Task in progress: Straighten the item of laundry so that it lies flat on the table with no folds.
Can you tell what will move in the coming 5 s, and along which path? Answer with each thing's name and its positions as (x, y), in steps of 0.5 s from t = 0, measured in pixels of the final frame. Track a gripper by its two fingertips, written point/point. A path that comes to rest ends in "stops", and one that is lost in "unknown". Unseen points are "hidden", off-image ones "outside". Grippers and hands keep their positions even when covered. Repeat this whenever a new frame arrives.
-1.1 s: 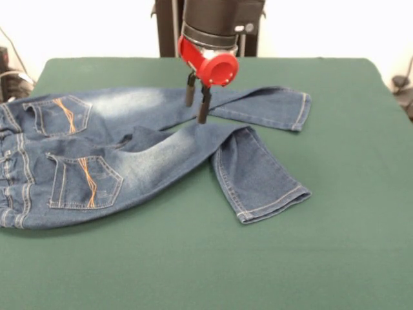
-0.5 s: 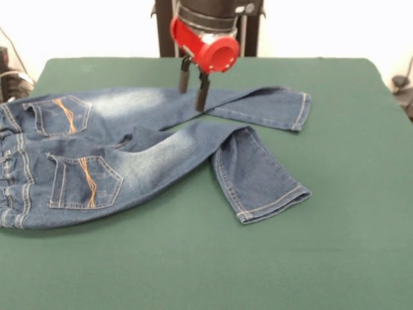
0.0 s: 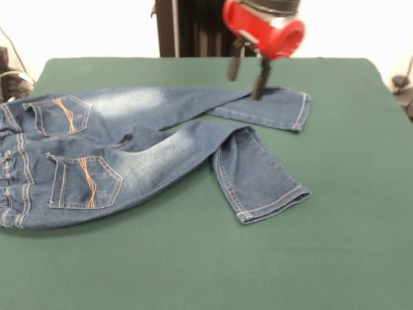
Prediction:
gripper: (252, 97)/(234, 82) (302, 100)/(282, 87) (321, 117)/(302, 103) (300, 124)/(285, 108) (278, 125)/(266, 109) (266, 125)/(255, 109) (270, 107)/(260, 91) (273, 98)/(264, 82) (268, 94)/(260, 78) (260, 94)/(253, 78) (260, 95)/(254, 79)

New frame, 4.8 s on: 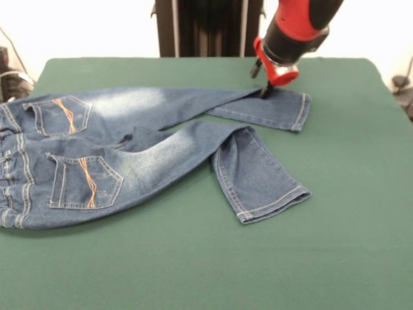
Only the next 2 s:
gripper: (260, 95)/(253, 79) (260, 95)/(254, 79) (261, 95)/(255, 80) (262, 95)/(255, 81) (261, 92)/(260, 91)

